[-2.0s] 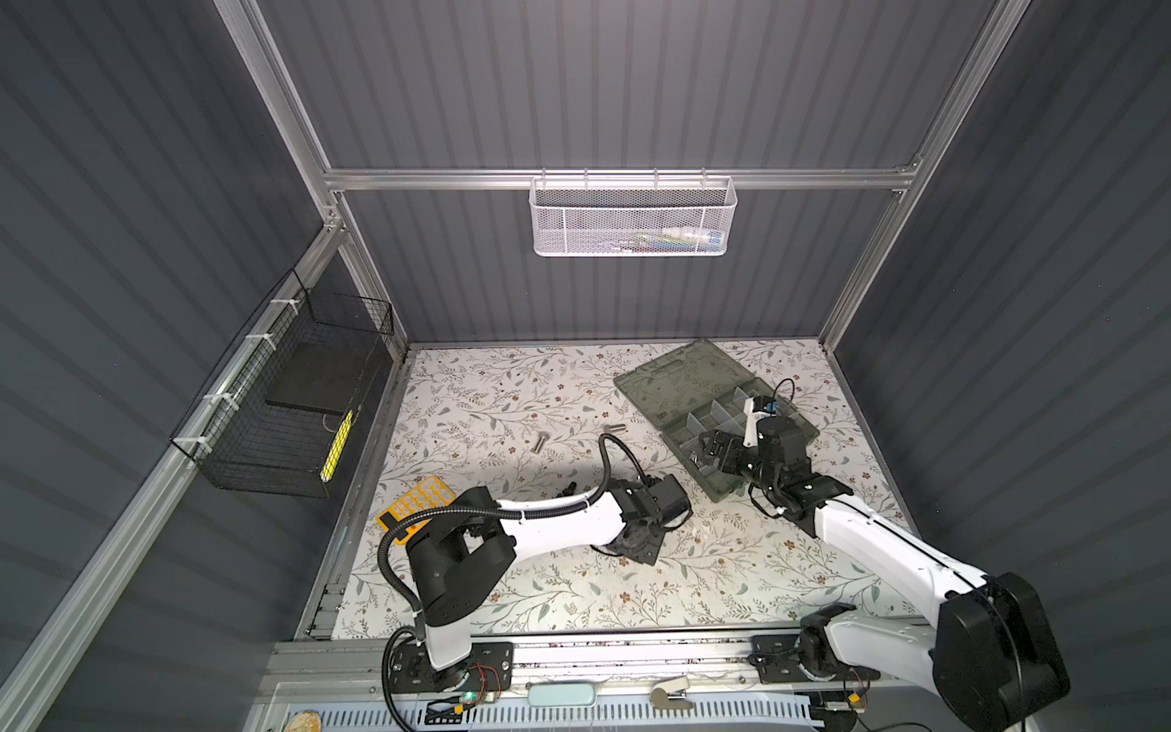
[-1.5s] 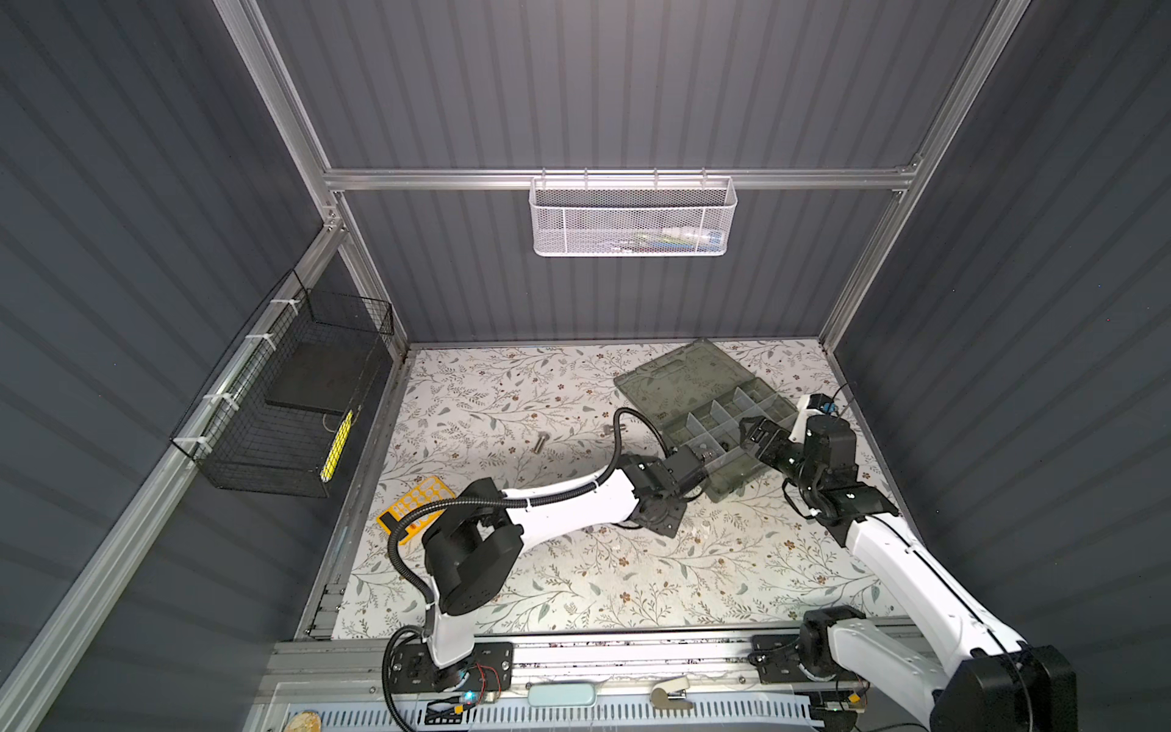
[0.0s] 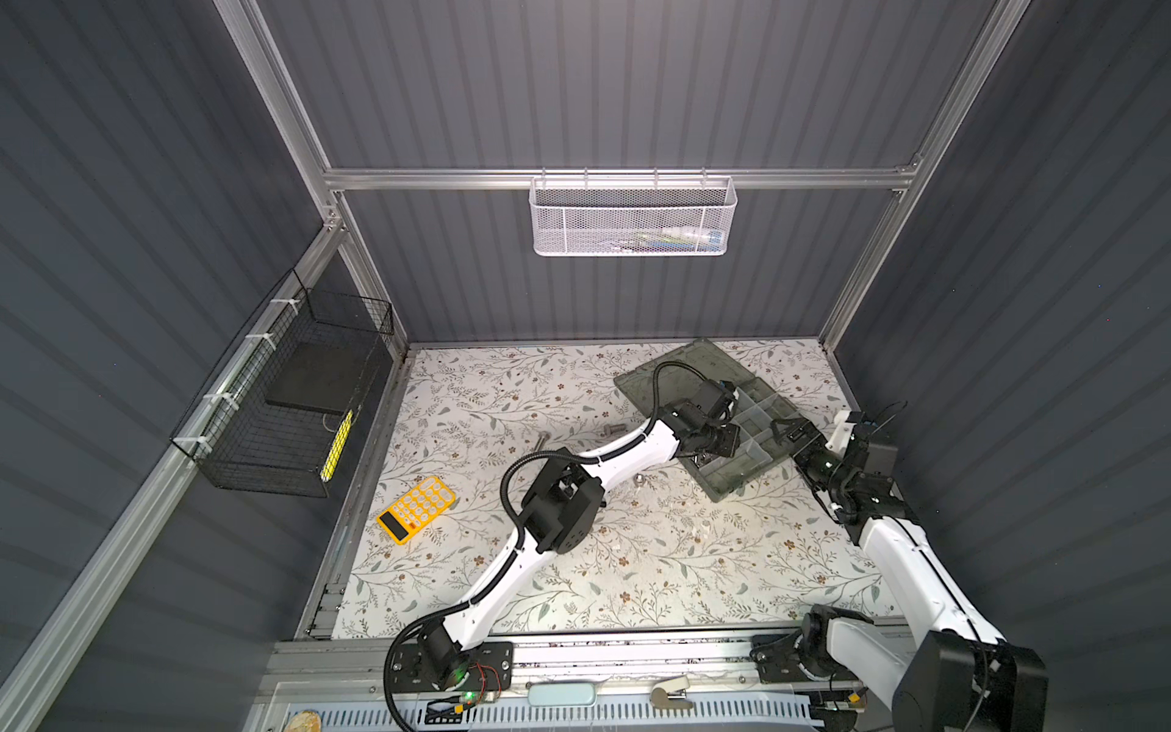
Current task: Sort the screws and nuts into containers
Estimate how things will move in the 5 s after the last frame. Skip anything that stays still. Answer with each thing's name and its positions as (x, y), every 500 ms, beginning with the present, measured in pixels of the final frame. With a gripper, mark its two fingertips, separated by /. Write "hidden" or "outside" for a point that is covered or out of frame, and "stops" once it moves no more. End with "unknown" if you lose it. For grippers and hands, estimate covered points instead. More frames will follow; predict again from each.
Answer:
robot's left gripper: (726, 439)/(737, 441) (716, 428)/(736, 431) (680, 416)/(723, 422) (590, 428)/(633, 429) (542, 475)/(581, 468) (539, 490)/(571, 481) (542, 487)/(573, 480) stops
robot's right gripper: (773, 423)/(794, 454) (773, 421)/(794, 451) (756, 426)/(782, 451) (686, 420)/(723, 428) (613, 461)/(652, 452) (593, 484)/(631, 470) (587, 492)/(625, 476) (587, 497)/(625, 480) (603, 485)/(607, 483) (604, 485)/(611, 482) (639, 439)/(646, 437)

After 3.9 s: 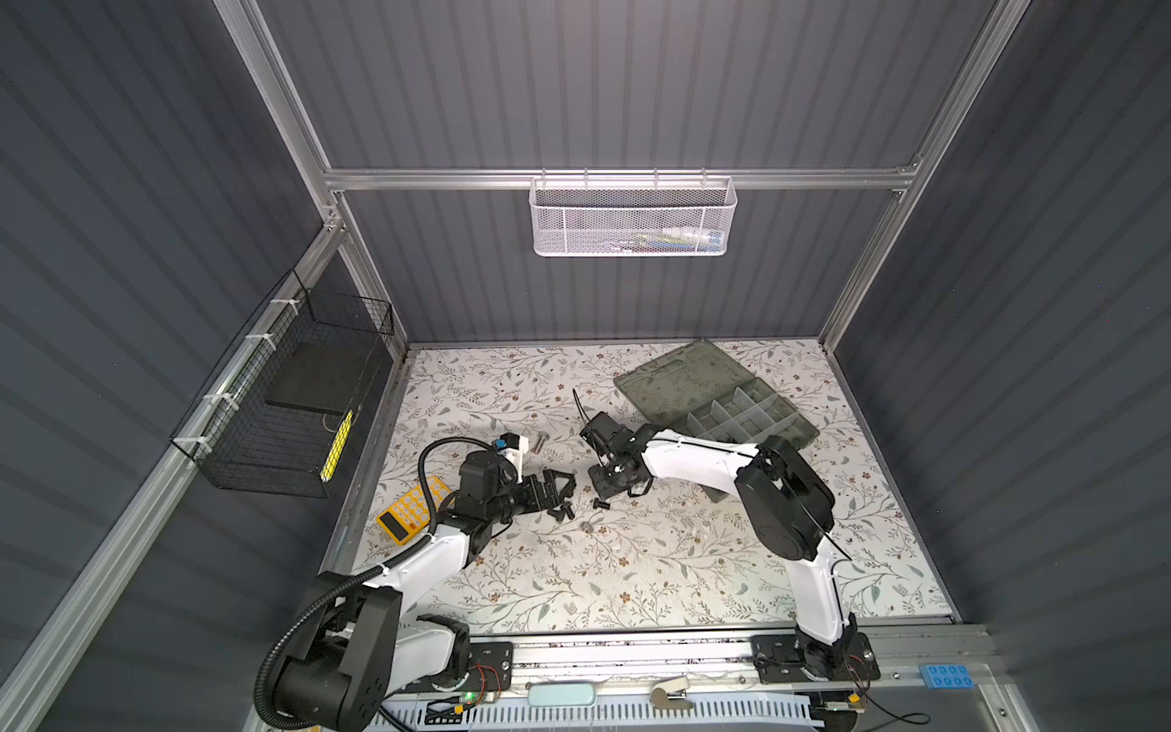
robot's left gripper: (542, 485)/(573, 478) (542, 485)/(573, 478) (544, 485)/(574, 477) (582, 465)/(613, 463) (586, 468)/(617, 466) (580, 473)/(613, 470) (564, 472)/(601, 468) (541, 496)/(583, 490) (540, 509)/(570, 505) (549, 492)/(571, 491) (556, 485)/(574, 484)
robot's right gripper: (605, 486)/(607, 484) (604, 486)/(610, 483) (624, 448)/(630, 446) (706, 428)/(714, 429) (719, 436)/(726, 437) (715, 436)/(732, 439) (700, 419)/(741, 427) (651, 450)/(691, 445) (638, 459)/(677, 450) stops

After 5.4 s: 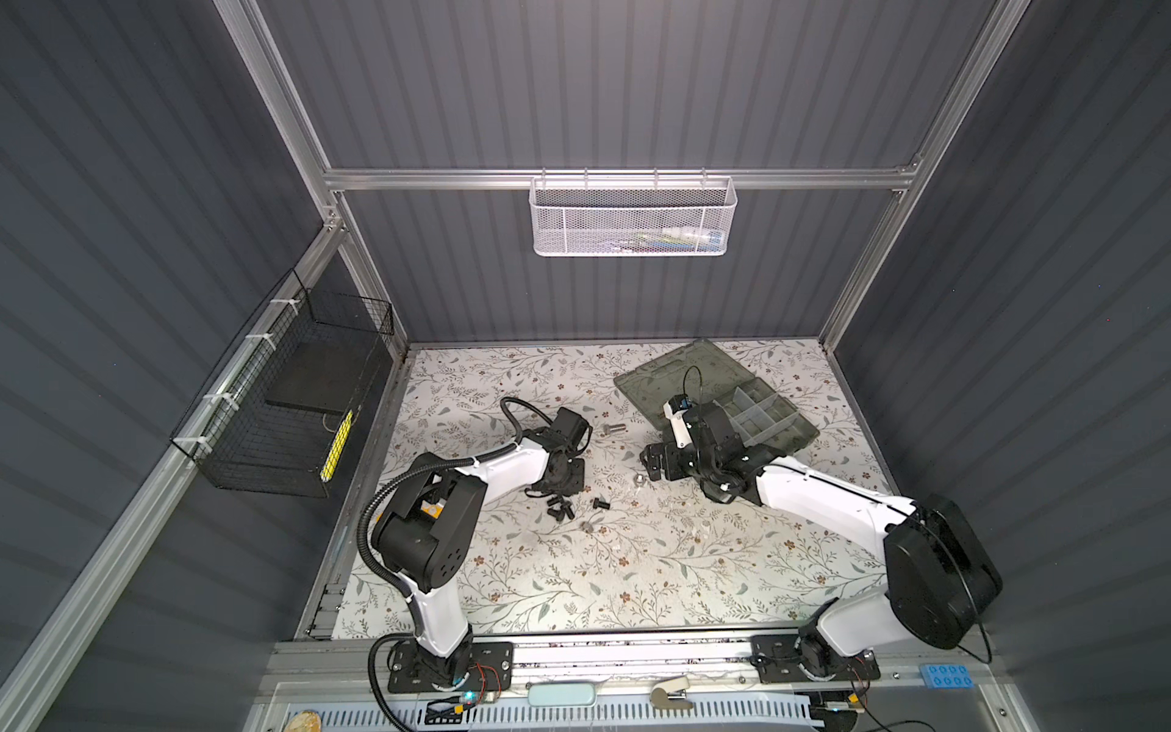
black bolt: hidden (569, 489) (572, 486) (580, 481) (597, 468) hidden hidden hidden hidden (718, 486) (710, 479)
robot's left gripper: (560, 485)/(574, 486) (564, 482)/(572, 482) (566, 482)/(572, 482) (578, 473)/(584, 473) (609, 447)/(614, 447) (684, 438)/(689, 439) (726, 454)/(732, 455) (723, 460)/(735, 462) (712, 458)/(740, 465) (657, 443)/(701, 455) (584, 448)/(628, 453)
robot's right gripper: (641, 457)/(681, 449) (654, 451)/(694, 447) (658, 450)/(698, 448) (671, 443)/(711, 445) (693, 436)/(733, 444) (745, 426)/(785, 445) (774, 428)/(811, 455) (776, 430)/(811, 458) (778, 437)/(808, 468) (739, 456)/(766, 486) (701, 457)/(730, 482)

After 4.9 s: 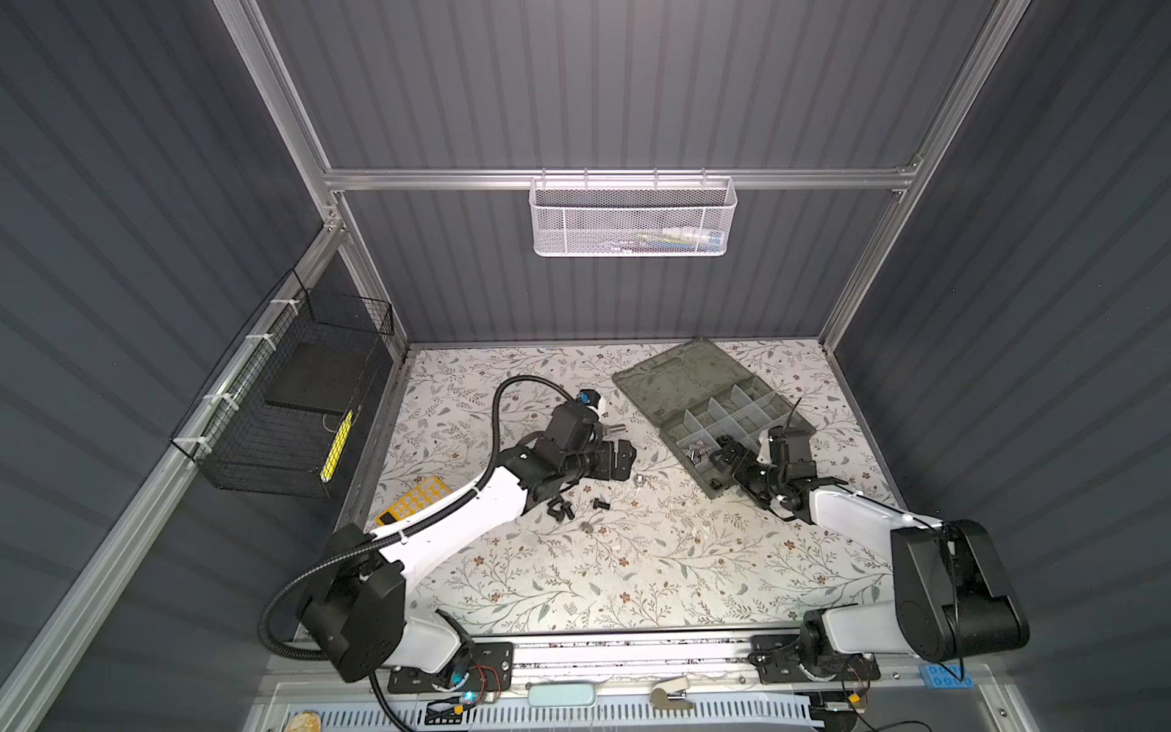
robot's left gripper: (592, 449)/(636, 455) (565, 455)/(609, 459) (545, 468)/(587, 467) (531, 486)/(570, 476) (527, 500)/(563, 484) (530, 504)/(565, 487) (528, 506)/(563, 488) (527, 491)/(562, 475) (549, 486)/(586, 475) stops
robot's right gripper: (710, 457)/(739, 483) (680, 451)/(711, 474) (651, 456)/(684, 470) (605, 484)/(640, 476) (590, 503)/(612, 492) (589, 510)/(606, 500) (590, 502)/(598, 497) (602, 481)/(608, 478) (630, 465)/(646, 460) (608, 517)/(628, 508) (610, 506)/(621, 502)

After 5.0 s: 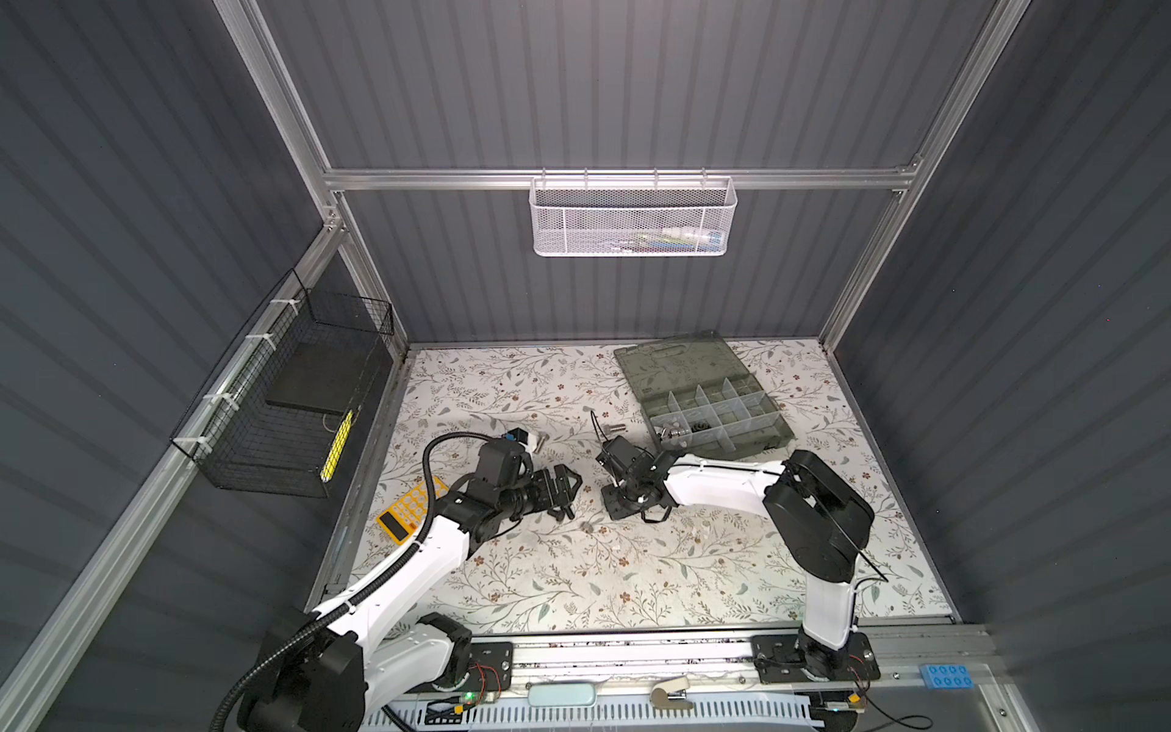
robot's left gripper: (543, 492)/(581, 480) (544, 492)/(582, 480) (562, 484)/(599, 473) (574, 487)/(612, 478) (557, 486)/(599, 482) (549, 500)/(585, 499) (545, 501)/(570, 499) (539, 501)/(556, 500) (539, 493)/(556, 491) (543, 488)/(559, 487) (581, 453)/(597, 452)
robot's right gripper: (610, 506)/(621, 502) (622, 494)/(631, 491) (675, 440)/(685, 440) (698, 439)/(708, 440) (687, 438)/(711, 441) (636, 463)/(675, 450) (632, 463)/(671, 450) (630, 466)/(668, 453) (629, 467)/(667, 455) (629, 466)/(667, 454) (659, 441)/(699, 437)

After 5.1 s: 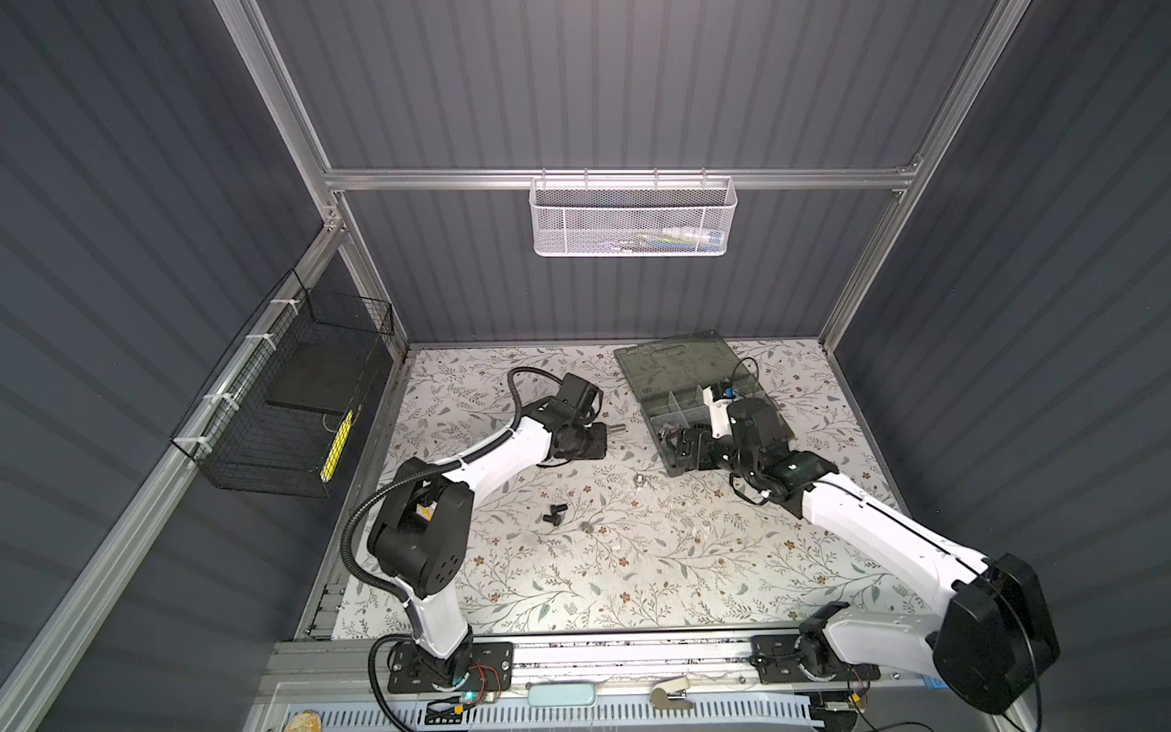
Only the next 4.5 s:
robot's left gripper: (590, 449)/(606, 448) (658, 446)/(673, 447) (677, 454)/(693, 456) (674, 451)/(699, 453) (661, 427)/(697, 430) (585, 440)/(626, 436) (528, 467)/(564, 453) (512, 496)/(533, 471) stops
robot's right gripper: (667, 439)/(707, 437) (714, 442)/(755, 452) (717, 451)/(756, 462) (717, 448)/(756, 460) (718, 446)/(756, 458) (672, 464)/(712, 466) (601, 487)/(641, 475) (561, 502)/(591, 492) (547, 510)/(572, 502) (549, 508)/(569, 502)

